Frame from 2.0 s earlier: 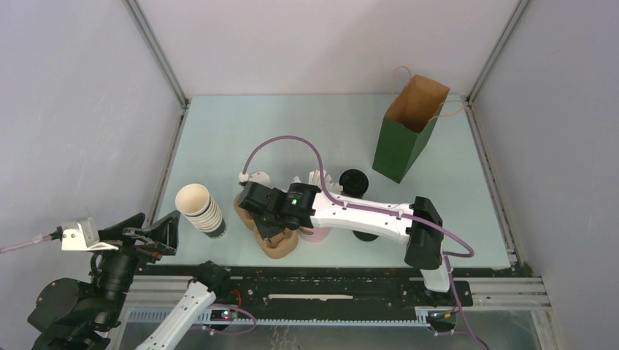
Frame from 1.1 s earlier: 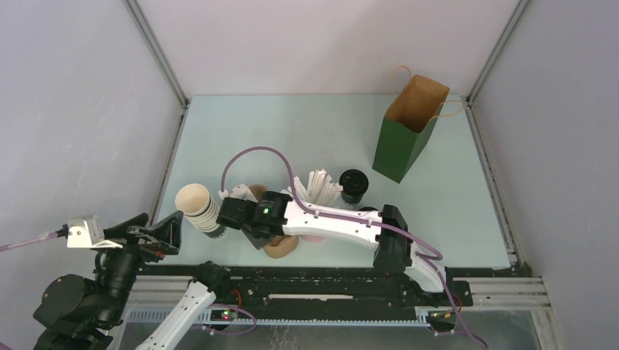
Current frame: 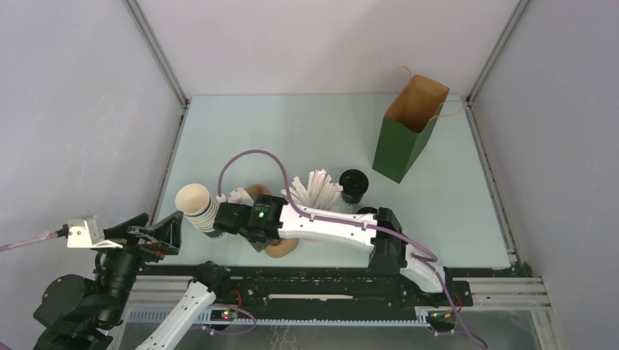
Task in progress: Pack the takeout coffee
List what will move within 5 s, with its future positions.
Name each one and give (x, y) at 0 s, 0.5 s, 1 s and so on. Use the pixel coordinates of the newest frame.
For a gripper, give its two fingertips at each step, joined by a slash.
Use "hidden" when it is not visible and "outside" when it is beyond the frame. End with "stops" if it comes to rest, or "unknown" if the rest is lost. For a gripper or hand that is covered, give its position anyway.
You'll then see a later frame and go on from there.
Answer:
robot's left gripper: (148, 211)/(180, 208) (148, 211)/(180, 208) (148, 211)/(180, 209) (148, 212)/(180, 210) (148, 212)/(180, 210) (147, 214)/(179, 211) (131, 223)/(161, 216) (145, 234)/(172, 223) stops
robot's right gripper: (265, 241)/(269, 237) (268, 237)/(270, 235) (265, 244)/(270, 240) (268, 241)/(268, 241) (268, 234)/(268, 234) (262, 229)/(262, 229) (264, 228)/(264, 228) (260, 229)/(260, 229) (256, 230)/(256, 230) (250, 241)/(251, 240) (248, 250)/(260, 238)

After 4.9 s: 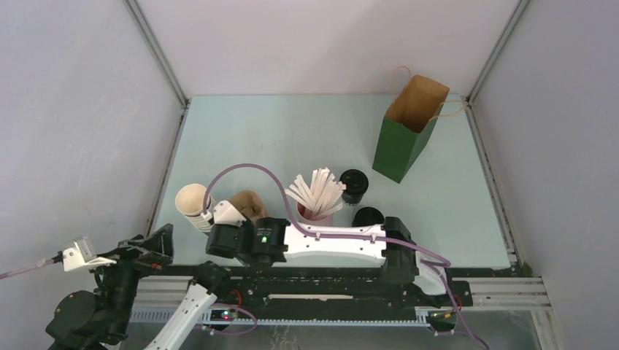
robot's right gripper: (247, 247)/(256, 238) (252, 249)/(265, 239) (245, 243)/(259, 234) (245, 245)/(256, 238) (246, 248)/(256, 241) (250, 245)/(255, 242) (253, 242)/(256, 240) (245, 237)/(246, 236) (253, 242)/(263, 229) (258, 233)/(253, 215) (261, 240)/(251, 222)

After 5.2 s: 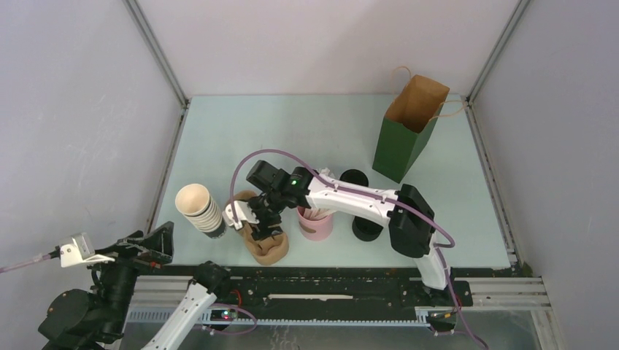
robot's left gripper: (141, 228)/(169, 219) (142, 228)/(170, 220) (143, 228)/(171, 220) (145, 227)/(173, 219) (151, 225)/(179, 218) (209, 229)/(233, 223) (249, 241)/(259, 234) (241, 241)/(252, 232) (243, 240)/(255, 231) (246, 239)/(257, 230) (254, 238)/(261, 230)
robot's right gripper: (260, 238)/(250, 219) (257, 233)/(247, 216) (257, 229)/(251, 217) (258, 226)/(252, 216) (261, 227)/(257, 217) (263, 222)/(263, 211) stops

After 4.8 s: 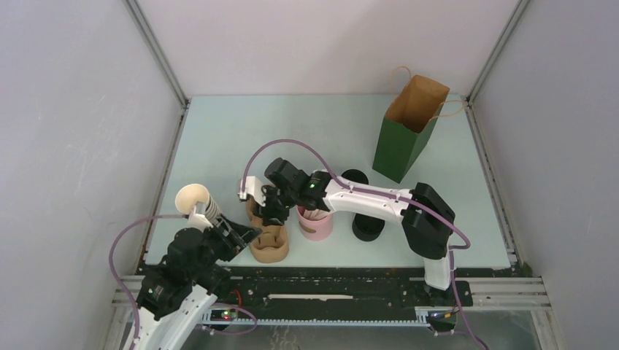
brown pulp cup carrier: (267, 223) (268, 223) (269, 223) (267, 218) (257, 206) (263, 189) (296, 169) (329, 149) (337, 142) (351, 148) (355, 152)
robot's left gripper: (250, 238)/(260, 229) (255, 237)/(257, 235) (257, 236)/(257, 236) (257, 235)/(257, 235) (248, 228)/(248, 228) (227, 204)/(227, 204) (271, 164)/(271, 164) (301, 164)/(301, 164) (305, 159)/(305, 159) (323, 164)/(323, 164) (325, 166)/(325, 166)
robot's right gripper: (263, 223)/(264, 213) (263, 224)/(264, 213) (263, 235)/(266, 209) (262, 205)/(274, 175) (286, 193)/(306, 167) (318, 195)/(336, 165) (326, 185)/(340, 154) (332, 184)/(345, 155) (354, 183)/(372, 149) (339, 166)/(356, 137) (344, 160)/(359, 135)

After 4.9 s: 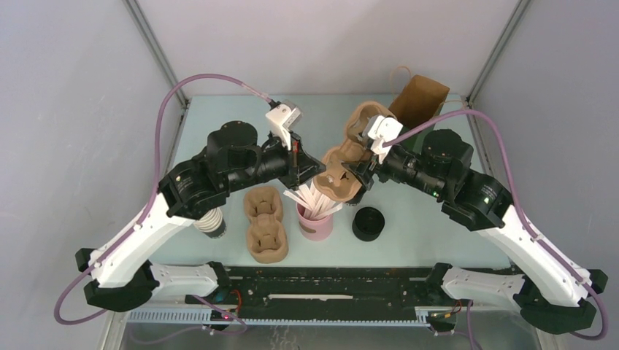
brown pulp cup carrier: (355, 152) (357, 151) (359, 150) (408, 169) (457, 188) (493, 204) (500, 210) (494, 210) (466, 195) (394, 137) (371, 104)
green paper bag: (409, 128) (409, 128) (409, 128) (409, 128) (409, 128) (409, 128) (409, 128) (407, 125) (390, 97) (333, 107) (319, 132)
robot's left gripper: (324, 166)/(324, 166) (327, 165)/(327, 165) (316, 153)/(332, 164) (302, 113)/(329, 119) (369, 92)/(397, 98) (384, 99)/(401, 102) (391, 101)/(399, 103) (394, 101)/(394, 102) (377, 74)/(377, 74) (318, 82)/(318, 82) (310, 115)/(310, 115)
robot's right gripper: (344, 161)/(360, 134) (346, 155)/(357, 137) (350, 154)/(359, 139) (415, 154)/(430, 142) (467, 186)/(486, 176) (480, 201)/(498, 190) (484, 209)/(502, 198) (484, 209)/(500, 199) (458, 194)/(472, 185) (389, 134)/(401, 127) (364, 103)/(374, 96)

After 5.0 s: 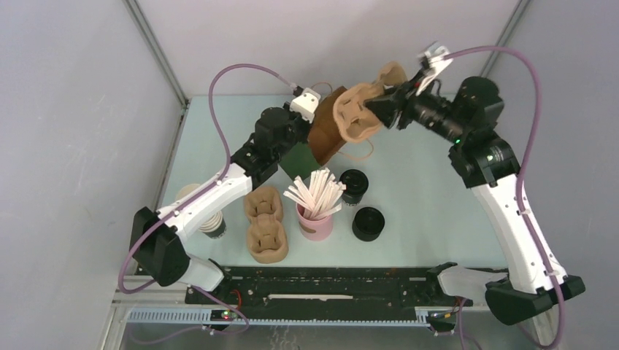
brown pulp cup carrier: (369, 102) (353, 113) (349, 112) (345, 115) (333, 125) (331, 130) (334, 131) (337, 131) (335, 137) stops
green paper bag: (318, 134) (321, 129) (322, 129) (324, 129) (326, 131) (324, 132) (328, 134) (333, 134) (333, 137) (332, 135) (339, 132)
robot's left gripper: (310, 114)/(310, 114) (310, 109)/(310, 109) (310, 109)/(310, 109) (311, 110)/(311, 110) (312, 111)/(312, 111) (314, 115)/(314, 115) (317, 118)/(317, 118) (319, 120)/(319, 120) (320, 121)/(320, 121) (322, 119)/(322, 119) (326, 117)/(326, 117)
robot's right gripper: (367, 100)/(376, 93) (351, 108)/(351, 105) (347, 109)/(345, 108) (344, 111)/(347, 108) (329, 123)/(337, 116) (334, 123)/(343, 114) (338, 123)/(348, 115) (343, 121)/(353, 114) (341, 129)/(351, 120) (335, 132)/(344, 123) (331, 130)/(340, 120)

